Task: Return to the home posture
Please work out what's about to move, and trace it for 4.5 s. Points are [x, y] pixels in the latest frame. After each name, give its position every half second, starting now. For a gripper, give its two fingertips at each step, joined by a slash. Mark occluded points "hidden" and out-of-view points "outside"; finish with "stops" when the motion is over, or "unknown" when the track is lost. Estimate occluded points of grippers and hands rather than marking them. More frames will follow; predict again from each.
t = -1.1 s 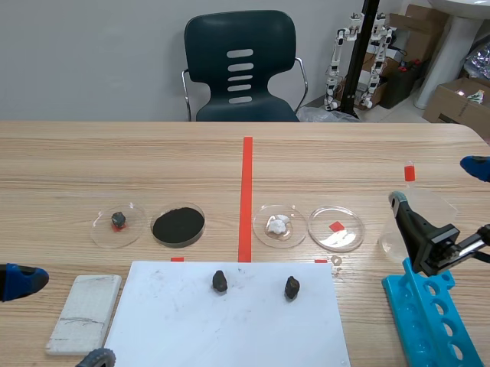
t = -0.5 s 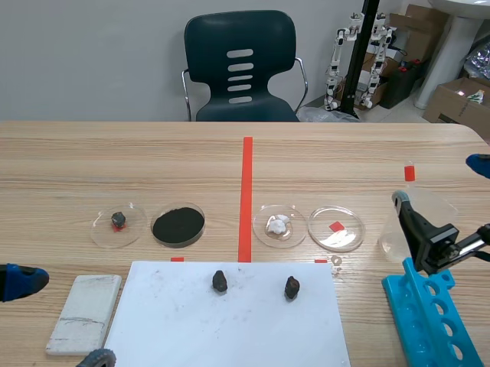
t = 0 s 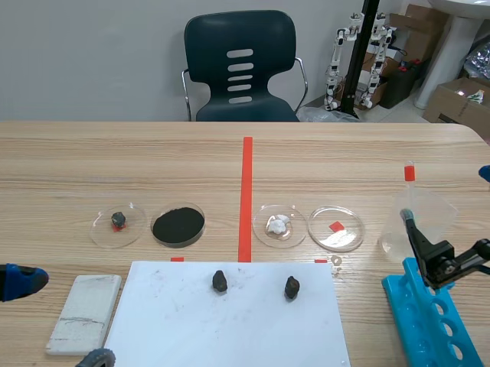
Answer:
robot's right gripper: [415, 204]/outside [401, 205]/outside [383, 262]/[473, 204] [377, 320]/[456, 245] [401, 321]/[469, 238] [397, 322]/[464, 235] [397, 322]/[464, 235] [397, 322]/[464, 235] [395, 315]/[464, 227] [395, 319]/[463, 229]

